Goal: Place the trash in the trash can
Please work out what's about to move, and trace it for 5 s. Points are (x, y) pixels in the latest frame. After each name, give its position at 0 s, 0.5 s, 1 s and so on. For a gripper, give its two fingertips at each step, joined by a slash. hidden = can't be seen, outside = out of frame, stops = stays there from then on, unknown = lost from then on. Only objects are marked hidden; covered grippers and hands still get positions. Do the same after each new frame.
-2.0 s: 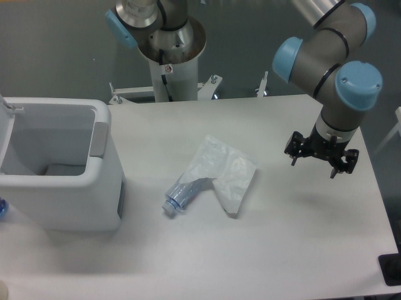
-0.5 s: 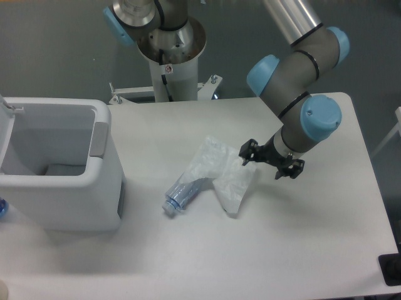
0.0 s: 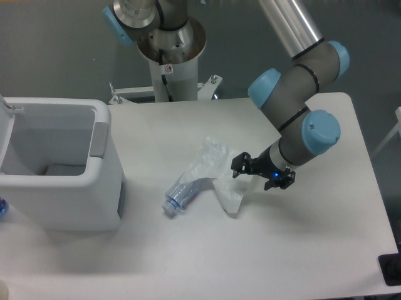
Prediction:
white plastic wrapper: (221, 174) (220, 174) (222, 169) (231, 171) (231, 183) (201, 176) (130, 153) (70, 139) (52, 147) (54, 165) (55, 170)
gripper: (270, 185)/(241, 174) (254, 178)/(226, 168) (240, 170)/(240, 170) (252, 169)/(252, 169) (252, 168)/(252, 168) (220, 150)/(220, 150) (152, 115)/(152, 115) (98, 118)/(98, 118) (103, 129)/(64, 93) (112, 132)/(73, 97) (230, 172)/(190, 148)

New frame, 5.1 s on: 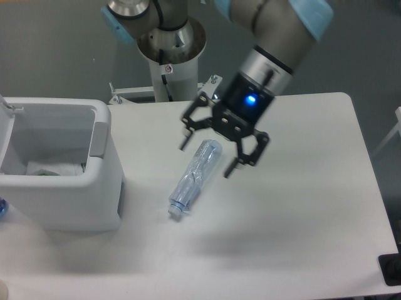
clear plastic bottle: (195, 178) (195, 178) (195, 178) (195, 178) (195, 178) (197, 178) (198, 183) (199, 191) (173, 188) (115, 164) (48, 132)
gripper: (239, 176)/(199, 153) (272, 187)/(237, 173) (236, 197)/(203, 184) (208, 205)/(175, 193) (198, 203)/(168, 191) (202, 205)/(172, 194) (192, 203)/(182, 199) (201, 217)/(189, 214) (189, 215)/(172, 209) (116, 170)/(94, 153) (22, 135)/outside

